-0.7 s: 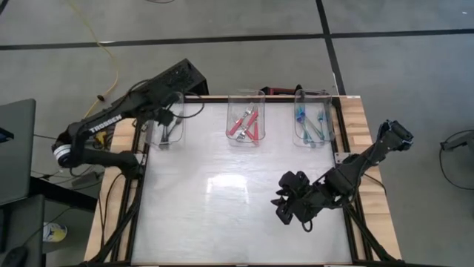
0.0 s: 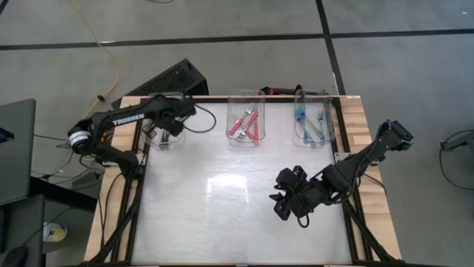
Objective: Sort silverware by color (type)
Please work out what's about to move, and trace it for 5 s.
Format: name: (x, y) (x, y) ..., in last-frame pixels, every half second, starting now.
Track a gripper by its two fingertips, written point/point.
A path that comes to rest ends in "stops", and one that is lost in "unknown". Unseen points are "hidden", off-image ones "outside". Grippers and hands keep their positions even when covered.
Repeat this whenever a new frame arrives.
robot's left gripper: (161, 117)/(161, 117) (165, 118)/(162, 120) (170, 105)/(165, 112) (226, 141)/(227, 150) (232, 170)/(230, 175) (196, 153)/(196, 153) (183, 149)/(183, 149) (184, 155)/(184, 155) stops
robot's right gripper: (270, 196)/(274, 188) (271, 201)/(276, 192) (273, 203)/(277, 194) (282, 187)/(284, 175) (299, 169)/(299, 158) (286, 152)/(286, 147) (291, 146)/(291, 146) (298, 150)/(298, 150) (295, 156)/(295, 155) stops

